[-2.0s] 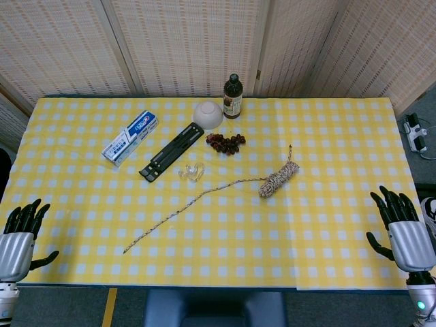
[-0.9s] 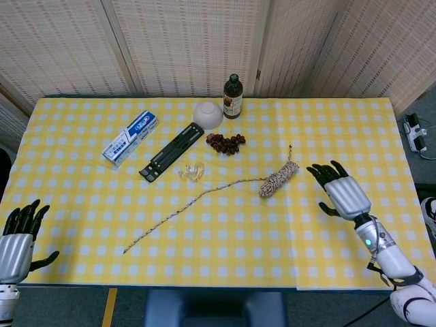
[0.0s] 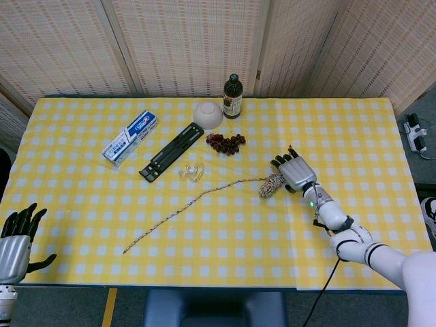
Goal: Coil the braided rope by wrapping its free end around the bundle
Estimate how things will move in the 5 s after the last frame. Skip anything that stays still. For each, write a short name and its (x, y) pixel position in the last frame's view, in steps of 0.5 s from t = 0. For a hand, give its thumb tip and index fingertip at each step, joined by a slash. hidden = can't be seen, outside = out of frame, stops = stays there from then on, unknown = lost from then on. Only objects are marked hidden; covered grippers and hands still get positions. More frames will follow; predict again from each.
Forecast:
braided rope bundle: (255, 185) (256, 185) (258, 184) (255, 185) (253, 190) (254, 193) (256, 195) (258, 196) stops
left robot hand: (56, 255)/(46, 209) (55, 255)/(46, 209) (57, 255)/(47, 210) (68, 246)/(64, 206) (98, 237)/(100, 210) (129, 243)/(132, 224) (140, 246)/(144, 227) (136, 241)/(139, 223) (135, 237)/(137, 224) (135, 235)/(138, 227) (137, 233)/(138, 229)
right robot hand: (285, 185)/(271, 162) (284, 183)/(275, 168) (283, 183)/(277, 170) (278, 186)/(272, 172) (275, 191)/(268, 177) (277, 193)/(270, 179) (279, 195)/(272, 181) (281, 196)/(275, 182) (282, 196)/(277, 182) stops

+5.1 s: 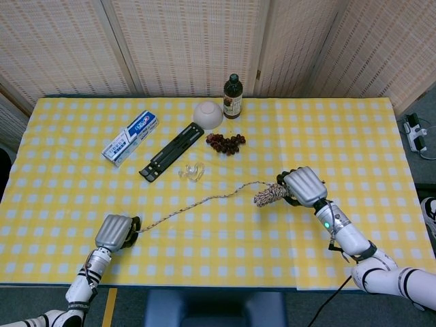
braided rope bundle: (261, 195) (261, 193) (248, 200) (218, 222) (197, 224) (185, 200) (197, 177) (217, 168) (224, 177) (216, 202) (204, 223)
left robot hand: (137, 233)/(138, 229) (138, 228)/(138, 223) (138, 210)/(140, 206) (164, 194)/(166, 190) (186, 201)/(188, 197) (184, 222)/(187, 219) (164, 242)/(167, 238) (143, 223)/(145, 219) (133, 208)/(134, 204) (140, 193)/(142, 189) (164, 187)/(166, 184)
right robot hand: (285, 196)/(279, 183) (285, 195)/(280, 181) (269, 202)/(264, 187) (232, 229)/(226, 213) (203, 232)/(199, 214) (193, 212)/(187, 190) (202, 189)/(204, 161) (220, 176)/(228, 151) (232, 187)/(236, 160) (226, 214)/(224, 189) (212, 234)/(207, 215)

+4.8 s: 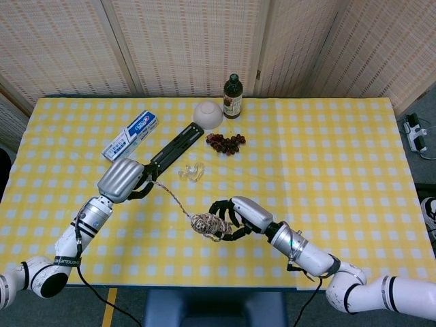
braided rope bundle: (206, 222) (200, 225) (190, 222) (191, 201) (208, 178) (221, 174) (218, 183) (205, 204) (195, 229) (189, 230) (178, 232)
left robot hand: (152, 183)/(154, 179) (183, 193)/(185, 190) (187, 208)/(190, 204) (176, 220)/(179, 216) (148, 216)/(150, 212) (129, 204)/(131, 200) (134, 199)/(136, 195) (149, 198)/(151, 195) (161, 194)/(164, 191) (169, 192)/(171, 188) (170, 196)/(173, 193)
right robot hand: (216, 234)/(211, 213) (206, 236)/(202, 217) (193, 233)/(191, 213) (194, 212)/(195, 189) (211, 191)/(217, 167) (224, 185)/(232, 163) (223, 193)/(227, 169) (213, 214)/(209, 190) (204, 238)/(197, 218) (198, 239)/(192, 221) (188, 242)/(183, 223)

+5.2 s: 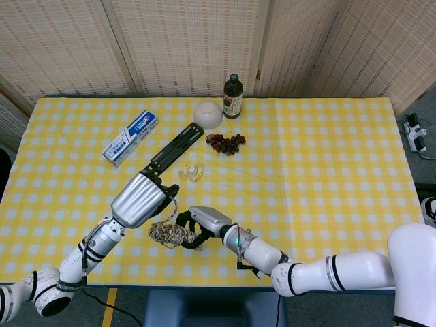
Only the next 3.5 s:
braided rope bundle: (173, 233) (174, 223) (173, 199) (178, 185) (183, 183) (188, 180) (195, 178) (208, 176)
left robot hand: (171, 198)/(174, 195) (178, 206)/(181, 202) (176, 208)/(179, 204) (168, 205)/(171, 201) (163, 204)/(166, 200) (161, 203)/(165, 198) (157, 205)/(169, 178) (138, 200)/(146, 163)
right robot hand: (183, 243)/(179, 225) (177, 232)/(177, 211) (180, 213)/(177, 190) (179, 195)/(185, 174) (185, 194)/(191, 171) (190, 191)/(196, 168) (197, 190)/(201, 167) (213, 187)/(213, 166)

